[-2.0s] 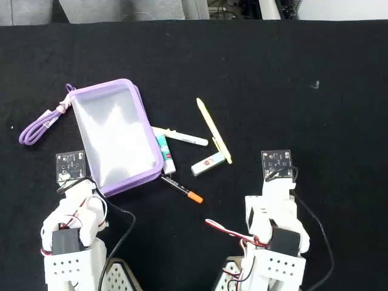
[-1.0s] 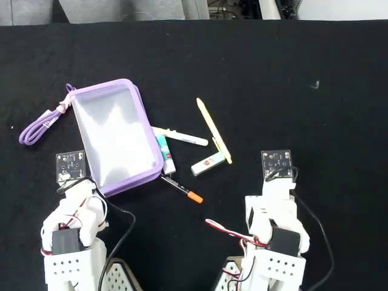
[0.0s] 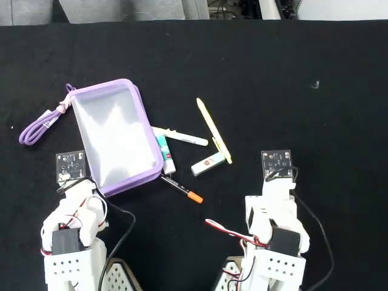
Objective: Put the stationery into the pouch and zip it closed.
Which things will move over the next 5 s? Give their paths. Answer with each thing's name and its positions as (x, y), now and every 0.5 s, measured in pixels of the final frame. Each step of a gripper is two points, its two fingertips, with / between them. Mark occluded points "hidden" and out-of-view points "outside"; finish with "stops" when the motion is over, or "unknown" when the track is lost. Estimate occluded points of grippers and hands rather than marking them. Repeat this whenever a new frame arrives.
translucent pouch with purple trim and strap: (116, 137) (117, 137) (118, 137) (118, 137) (118, 137) (118, 137) (118, 137) (118, 137) (118, 137) (120, 137) (156, 124)
left gripper: (82, 197)/(91, 195) (83, 197)/(92, 195) (86, 196)/(95, 196) (76, 196)/(85, 197) (36, 177)/(48, 173) (20, 145)/(37, 137) (27, 115)/(48, 113) (41, 102)/(62, 103) (49, 99)/(66, 105) (63, 90)/(72, 91) (129, 77)/(137, 80)

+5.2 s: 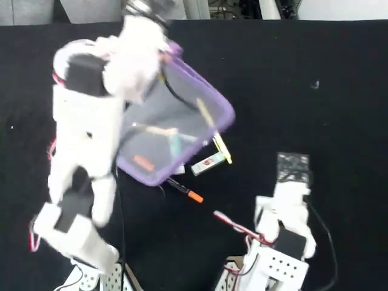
translucent pouch with purple trim and strap: (171, 119) (176, 160) (139, 203) (138, 201) (138, 201) (138, 201) (138, 201) (138, 201) (137, 202) (137, 206) (145, 202)
left gripper: (156, 72)/(162, 76) (187, 134)/(193, 138) (192, 171)/(197, 175) (186, 150)/(201, 163) (149, 95)/(168, 105) (17, 91)/(38, 95) (8, 116)/(29, 119) (7, 145)/(27, 145) (8, 157)/(27, 156) (9, 159)/(29, 158) (11, 161)/(30, 159)
right gripper: (279, 199)/(287, 200) (305, 207)/(312, 210) (326, 216)/(332, 221) (321, 213)/(328, 216) (291, 191)/(299, 192) (242, 184)/(253, 179) (213, 172)/(230, 163) (179, 168)/(198, 153) (179, 168)/(193, 157) (181, 170)/(189, 164) (194, 162)/(199, 159)

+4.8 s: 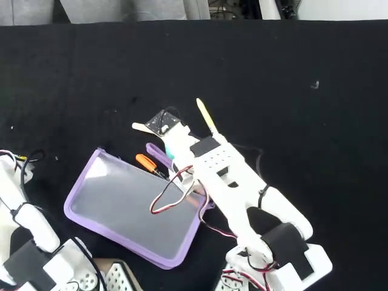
translucent pouch with purple trim and strap: (136, 209) (158, 193) (179, 177) (201, 161) (259, 142) (306, 102) (314, 82) (284, 122) (261, 152) (250, 146) (245, 141)
left gripper: (10, 160)/(30, 159) (11, 161)/(31, 160) (12, 163)/(32, 162) (13, 164)/(33, 164) (14, 165)/(35, 165) (16, 166)/(36, 167) (21, 163)/(43, 165) (23, 164)/(44, 166) (35, 165)/(56, 168) (72, 163)/(93, 168) (131, 164)/(150, 172)
right gripper: (181, 175)/(186, 172) (214, 143)/(219, 140) (246, 110)/(252, 109) (279, 78)/(286, 78) (337, 49)/(344, 51) (369, 15)/(375, 17) (358, 38)/(365, 40) (318, 88)/(325, 89) (261, 131)/(268, 129) (243, 142)/(250, 141) (226, 142)/(234, 141)

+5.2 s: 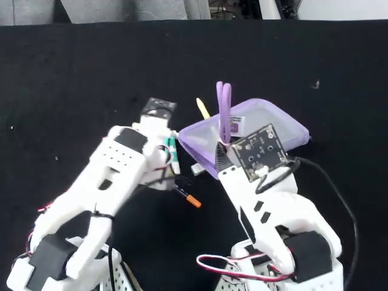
translucent pouch with purple trim and strap: (244, 139) (248, 139) (248, 138) (241, 115) (219, 92) (196, 93) (195, 100) (195, 100) (195, 100) (199, 97) (207, 91)
left gripper: (155, 164)/(173, 174) (171, 147)/(191, 154) (141, 136)/(160, 140) (127, 131)/(146, 133) (127, 131)/(146, 133) (132, 129)/(152, 133) (146, 126)/(173, 131) (159, 119)/(191, 125) (169, 102)/(196, 108) (176, 84)/(200, 87) (175, 74)/(199, 75)
right gripper: (219, 142)/(227, 141) (227, 153)/(235, 152) (237, 133)/(245, 131) (235, 71)/(244, 69) (211, 21)/(220, 19) (180, 16)/(188, 14) (180, 25)/(188, 23) (179, 25)/(188, 23) (179, 25)/(188, 23) (183, 24)/(191, 22) (192, 22)/(200, 20)

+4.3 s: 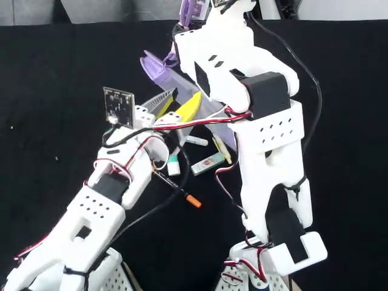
translucent pouch with purple trim and strap: (195, 99) (204, 93) (212, 87) (208, 94) (200, 105) (191, 117) (182, 141) (183, 170) (184, 174) stops
left gripper: (177, 88)/(201, 92) (175, 78)/(199, 80) (174, 68)/(198, 68) (134, 73)/(157, 70) (84, 82)/(107, 74) (47, 95)/(68, 83) (57, 120)/(78, 110) (72, 148)/(92, 142) (76, 158)/(96, 156) (36, 165)/(55, 159) (20, 189)/(33, 181)
right gripper: (179, 25)/(188, 23) (188, 23)/(196, 21) (197, 21)/(205, 18) (195, 37)/(203, 34) (190, 58)/(197, 55) (185, 82)/(193, 78) (184, 119)/(197, 110) (191, 153)/(212, 138) (185, 162)/(206, 149) (161, 199)/(174, 180) (150, 215)/(161, 195)

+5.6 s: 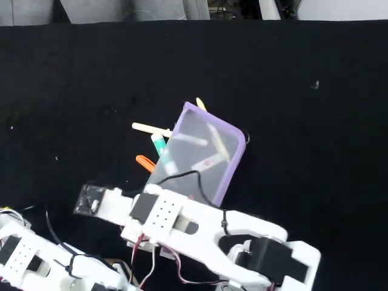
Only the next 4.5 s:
translucent pouch with purple trim and strap: (190, 173) (179, 173) (178, 173) (179, 175) (179, 175) (179, 175) (179, 175) (183, 174) (202, 171) (215, 171)
green and white glue stick: (164, 155) (161, 155) (161, 155) (161, 155) (161, 155) (161, 155) (161, 155) (162, 155) (168, 152) (171, 150)
right gripper: (137, 233)/(145, 213) (133, 239)/(137, 223) (129, 233)/(132, 221) (131, 238)/(135, 222) (134, 240)/(138, 222) (137, 242)/(142, 222) (140, 240)/(145, 219) (142, 226)/(149, 210) (151, 208)/(156, 199) (150, 205)/(155, 197)

